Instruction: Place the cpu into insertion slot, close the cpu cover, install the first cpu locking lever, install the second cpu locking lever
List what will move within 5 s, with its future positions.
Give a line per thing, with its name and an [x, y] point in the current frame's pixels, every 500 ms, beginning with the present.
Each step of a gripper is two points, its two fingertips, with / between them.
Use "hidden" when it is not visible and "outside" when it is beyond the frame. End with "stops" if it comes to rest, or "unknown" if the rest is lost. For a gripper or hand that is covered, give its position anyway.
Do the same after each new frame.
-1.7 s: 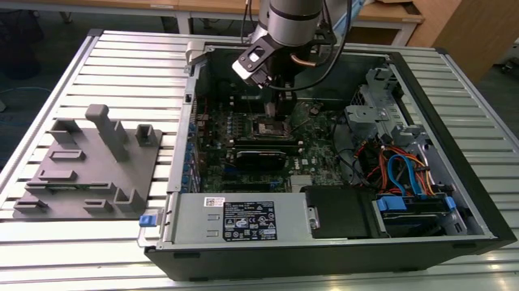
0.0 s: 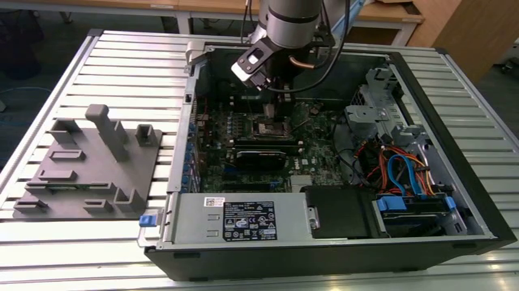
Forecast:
silver square CPU: [274, 110] [274, 112] [274, 114] [273, 117] [272, 119] [271, 121] stops
gripper: [277, 127]/[274, 112] [277, 129]/[274, 114] [276, 131]/[274, 116] [276, 133]/[273, 118] [274, 135]/[272, 120] [274, 136]/[271, 121] stops

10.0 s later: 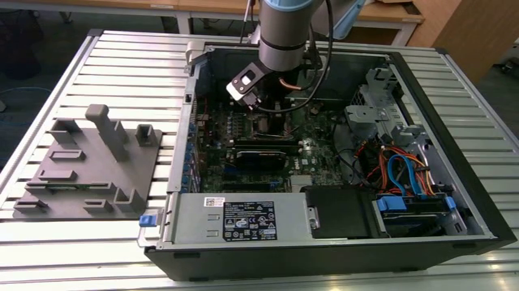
gripper: [271, 140]/[269, 121] [271, 139]/[269, 119] [272, 137]/[269, 118] [271, 134]/[270, 119] [271, 131]/[270, 123] [271, 128]/[270, 126] stops

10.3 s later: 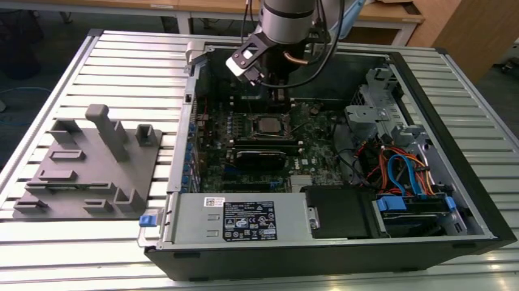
gripper: [272, 116]/[272, 116] [272, 114]/[272, 114] [272, 112]/[272, 112] [273, 109]/[273, 109] [273, 108]/[273, 108] [273, 108]/[273, 108] [277, 108]/[277, 108] [282, 109]/[282, 108] [286, 109]/[286, 108] [290, 109]/[290, 108] [293, 109]/[293, 109]

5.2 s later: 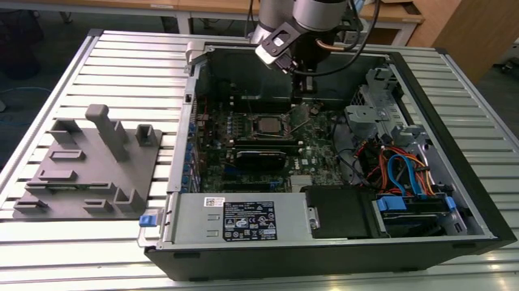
gripper: [295, 109]/[295, 109] [298, 110]/[298, 110] [302, 111]/[302, 111] [306, 112]/[306, 112] [311, 113]/[310, 113] [314, 113]/[314, 113] [315, 115]/[315, 115] [314, 118]/[314, 117] [313, 118]/[313, 118] stops

